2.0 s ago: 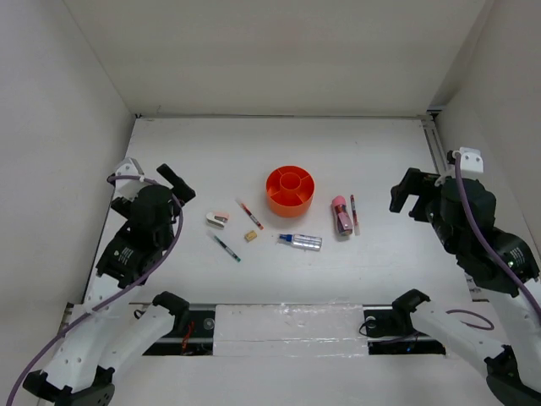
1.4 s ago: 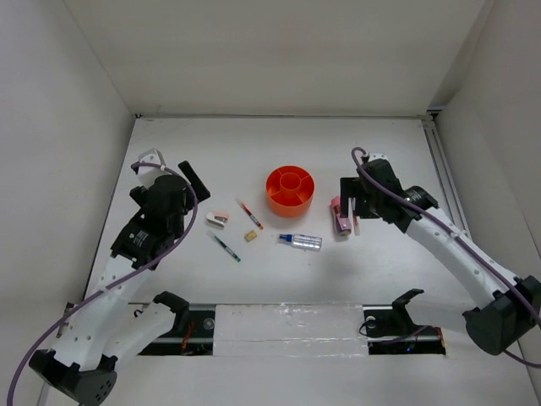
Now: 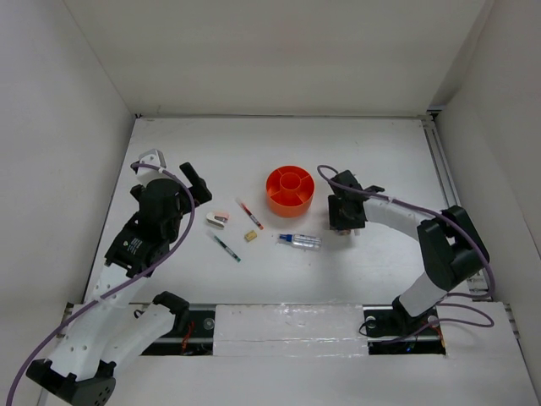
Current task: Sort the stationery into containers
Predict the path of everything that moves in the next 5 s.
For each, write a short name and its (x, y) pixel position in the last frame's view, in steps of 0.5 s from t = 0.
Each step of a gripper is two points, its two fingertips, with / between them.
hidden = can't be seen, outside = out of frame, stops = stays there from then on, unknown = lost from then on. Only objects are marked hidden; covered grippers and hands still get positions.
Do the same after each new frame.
pink-capped marker tube: (342, 216) (341, 179) (311, 182) (284, 192) (278, 195) (283, 180) (284, 152) (293, 157) (292, 160) (292, 164) (292, 166)
robot's left gripper: (170, 194)/(203, 180) (193, 188)/(223, 179) (253, 175)/(273, 178) (272, 182)/(284, 189) (278, 184)/(284, 189) (279, 164)/(285, 165) (280, 141)/(290, 143) (292, 145)/(302, 150) (289, 149)/(299, 153) (287, 152)/(297, 156) (287, 155)/(297, 159)
robot's right gripper: (335, 228)/(351, 227) (332, 201)/(349, 199) (301, 208)/(314, 202) (277, 222)/(287, 213) (274, 220)/(283, 210) (279, 213)/(300, 195) (321, 214)/(347, 200) (329, 218)/(356, 205) stops

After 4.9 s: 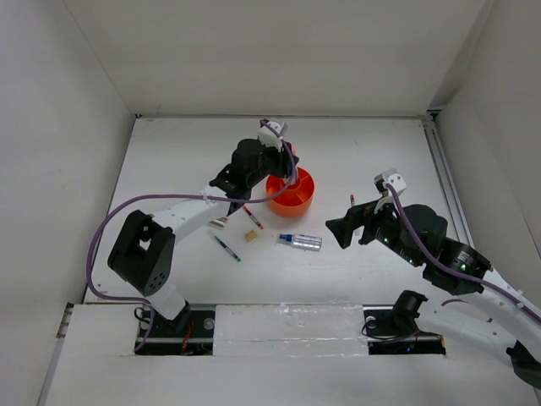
pink-capped marker tube: (292, 165) (292, 169) (291, 182) (290, 186) stops
red pen: (354, 215) (354, 215) (354, 215) (354, 215) (354, 215) (354, 215) (354, 215) (354, 215) (353, 215) (329, 202) (302, 196)
robot's left gripper: (287, 153)/(297, 157) (288, 158)/(298, 162) (280, 156)/(305, 166) (253, 136)/(282, 131) (235, 164)/(263, 152) (192, 163)/(223, 149) (192, 167)/(225, 155) (193, 166)/(226, 156) (195, 167)/(227, 157) (231, 166)/(259, 163) (265, 173)/(284, 178)
robot's right gripper: (326, 220)/(353, 207) (326, 220)/(353, 207) (328, 220)/(354, 207) (328, 208)/(358, 203) (365, 191)/(395, 198) (357, 208)/(385, 216) (350, 219)/(375, 225) (348, 225)/(360, 227) (354, 225)/(355, 225) (339, 209)/(341, 209) (304, 215)/(305, 214)

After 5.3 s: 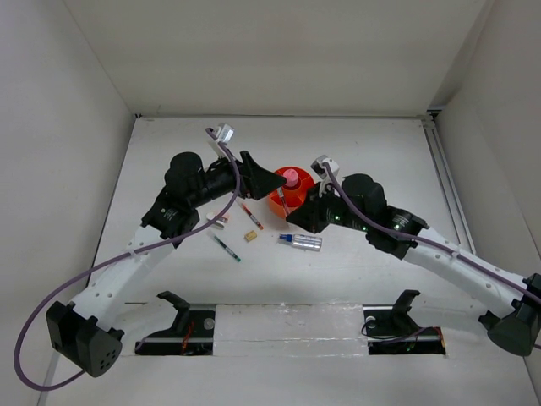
red pen: (283, 201) (276, 201) (271, 172) (272, 166) (273, 170) (275, 177) stops
robot's left gripper: (268, 173)/(285, 178) (276, 175)/(277, 176) (270, 144)/(272, 145) (275, 147)/(277, 148) (278, 153)/(280, 154) (265, 158)/(291, 165) (223, 131)/(254, 120) (186, 182)/(213, 159) (181, 218)/(202, 194) (196, 229)/(214, 207) (201, 240)/(218, 221)
robot's right gripper: (287, 216)/(288, 215) (278, 212)/(279, 211) (287, 208)/(310, 193) (320, 221)/(342, 207) (321, 223)/(344, 209) (322, 223)/(346, 210) (312, 225)/(337, 211) (309, 221)/(334, 206) (304, 224)/(329, 208) (309, 224)/(333, 207) (308, 228)/(331, 212)

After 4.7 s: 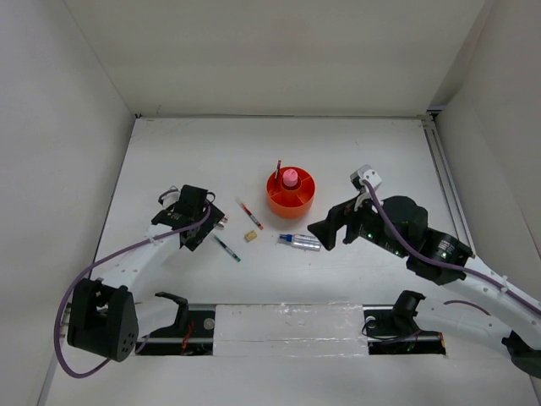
green pen: (224, 246) (224, 246) (225, 245) (225, 244) (226, 244) (220, 249) (228, 217) (235, 186) (239, 181) (242, 183) (250, 179)
robot's left gripper: (201, 238)/(218, 219) (202, 244)/(217, 229) (207, 246)/(218, 237) (213, 242)/(220, 236) (217, 236)/(219, 235) (213, 240)/(215, 238) (221, 200)/(223, 200) (232, 166)/(234, 166) (238, 167)/(240, 167) (243, 169)/(245, 169) (234, 166)/(249, 166)
robot's right gripper: (308, 225)/(332, 208) (309, 230)/(332, 215) (310, 230)/(333, 214) (314, 229)/(336, 213) (315, 229)/(337, 213) (311, 231)/(333, 214) (290, 231)/(310, 214) (258, 206)/(279, 190) (241, 201)/(259, 189) (230, 188)/(240, 182) (237, 182)/(239, 181)

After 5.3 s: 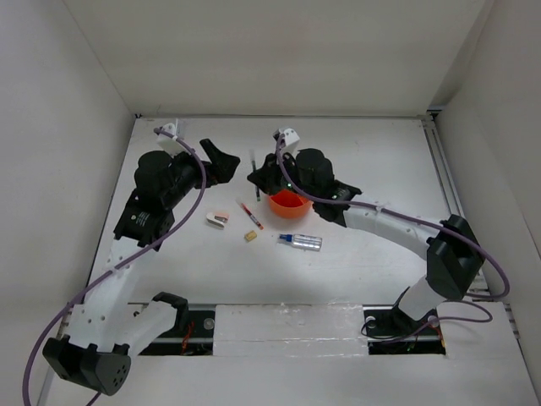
green pen: (255, 175) (268, 159) (272, 162) (273, 167) (274, 172) (273, 176) stops
robot's left gripper: (211, 162)/(238, 158) (208, 169)/(236, 164) (210, 169)/(238, 166) (213, 171)/(240, 168) (215, 171)/(241, 169) (215, 171)/(241, 169) (210, 175)/(237, 168) (219, 184)/(246, 172) (231, 200)/(257, 185) (232, 214)/(255, 200) (232, 214)/(254, 200)
robot's right gripper: (249, 175)/(251, 174) (263, 155)/(265, 154) (267, 159)/(270, 158) (269, 164)/(271, 163) (269, 168)/(271, 168) (263, 173)/(274, 169) (253, 176)/(273, 167) (269, 161)/(293, 150) (302, 178)/(326, 168) (307, 185)/(329, 176) (305, 189)/(327, 180)

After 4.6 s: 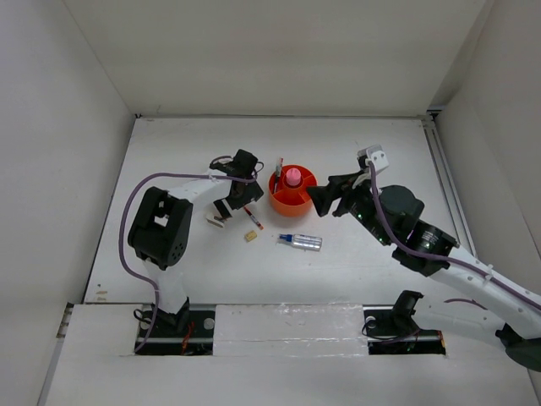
orange pen: (249, 214) (249, 214) (249, 214) (249, 214) (250, 214) (251, 209) (257, 198) (267, 186) (276, 180) (276, 182) (276, 166)
robot's left gripper: (232, 214)/(254, 200) (234, 215)/(256, 201) (240, 225)/(261, 211) (246, 230)/(263, 220) (248, 229)/(255, 225) (253, 220)/(254, 219) (257, 198)/(259, 197) (266, 200)/(267, 200) (275, 202)/(277, 203) (276, 203)/(278, 204) (229, 197)/(264, 200)
robot's right gripper: (307, 186)/(328, 177) (305, 189)/(326, 180) (310, 191)/(330, 181) (315, 196)/(334, 186) (324, 197)/(342, 186) (327, 197)/(344, 187) (318, 197)/(336, 187) (286, 173)/(312, 164) (266, 175)/(285, 167) (270, 169)/(271, 169) (272, 149)/(275, 148)

